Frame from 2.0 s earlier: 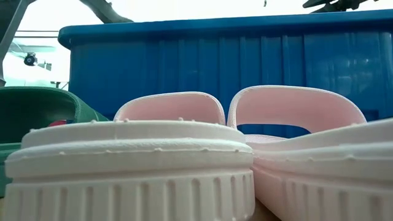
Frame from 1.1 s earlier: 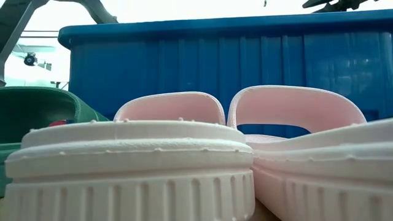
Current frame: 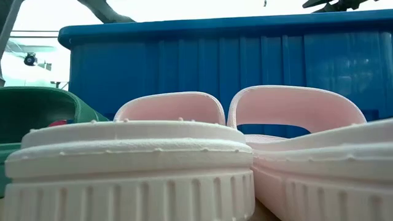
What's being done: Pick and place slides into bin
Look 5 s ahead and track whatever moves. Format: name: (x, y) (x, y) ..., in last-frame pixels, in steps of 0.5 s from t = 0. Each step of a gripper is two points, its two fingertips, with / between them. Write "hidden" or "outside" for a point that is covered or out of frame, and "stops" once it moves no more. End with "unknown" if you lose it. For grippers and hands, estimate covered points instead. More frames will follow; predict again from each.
left gripper: (160, 80)/(169, 79) (157, 50)/(168, 48) outside outside outside (49, 15)/(43, 11) (55, 9)/(48, 10) (69, 14)/(55, 27) (69, 17)/(57, 26) (63, 17)/(56, 15) outside
right gripper: (303, 6)/(309, 14) (303, 6)/(309, 14) (300, 10)/(311, 15) (297, 14)/(313, 17) (297, 16)/(311, 20) (296, 19)/(310, 23) (297, 23)/(312, 26) (300, 25)/(314, 28) stops

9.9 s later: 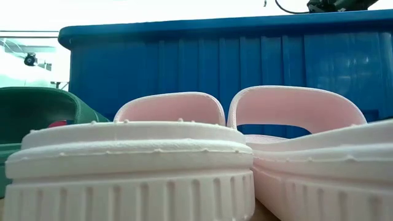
left gripper: outside outside outside outside outside outside (181, 37)/(200, 36) (187, 49)/(206, 47) (196, 71)/(215, 68) (203, 89)/(218, 86) (203, 95)/(218, 92)
right gripper: (303, 33)/(317, 36) (303, 33)/(317, 36) (303, 33)/(317, 36) (303, 33)/(317, 36) (303, 33)/(317, 36) (298, 26)/(310, 29) (286, 11)/(290, 12) (286, 1)/(287, 2) stops

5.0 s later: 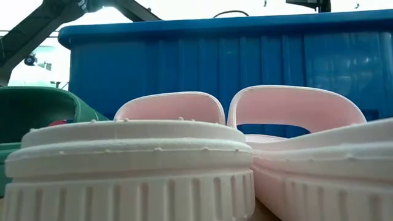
left gripper: (203, 95)/(218, 92) (203, 95)/(218, 92) (206, 95)/(215, 93) (204, 87)/(213, 86) (196, 55)/(206, 54) outside outside outside outside outside outside
right gripper: (286, 1)/(287, 2) (286, 1)/(287, 2) (286, 2)/(287, 3) (286, 2)/(287, 4) (286, 6)/(287, 7) (284, 3)/(287, 5) (257, 14)/(260, 15) (234, 27)/(244, 28) (210, 40)/(227, 40) (206, 63)/(227, 63) (208, 80)/(230, 80)

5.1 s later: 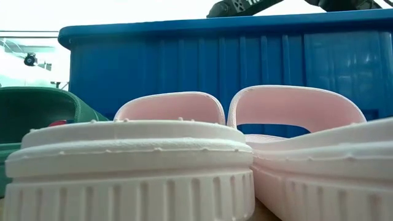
blue plastic bin: (235, 89) (235, 89) (235, 89) (235, 89) (235, 89) (235, 89) (236, 89) (242, 88) stops
right gripper: (209, 83)/(230, 83) (209, 85)/(230, 85) (214, 88)/(230, 88) (213, 81)/(229, 81) (213, 75)/(228, 75) (220, 82)/(235, 82) (231, 94)/(246, 94) (249, 104)/(261, 104) (252, 104)/(264, 104) (245, 100)/(257, 100) (239, 96)/(251, 96)

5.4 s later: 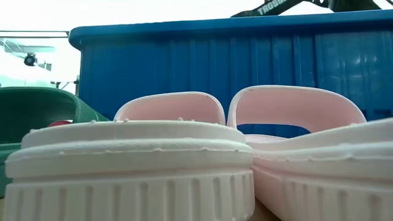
blue plastic bin: (244, 88) (244, 88) (244, 88) (245, 89) (249, 90) (253, 91) stops
right gripper: (233, 92)/(246, 92) (238, 95)/(249, 95) (242, 99)/(252, 99) (245, 100)/(254, 100) (240, 95)/(249, 95) (235, 90)/(244, 90) (229, 70)/(238, 70) (237, 54)/(246, 54) (245, 61)/(254, 61) (248, 81)/(257, 81) (252, 101)/(261, 101)

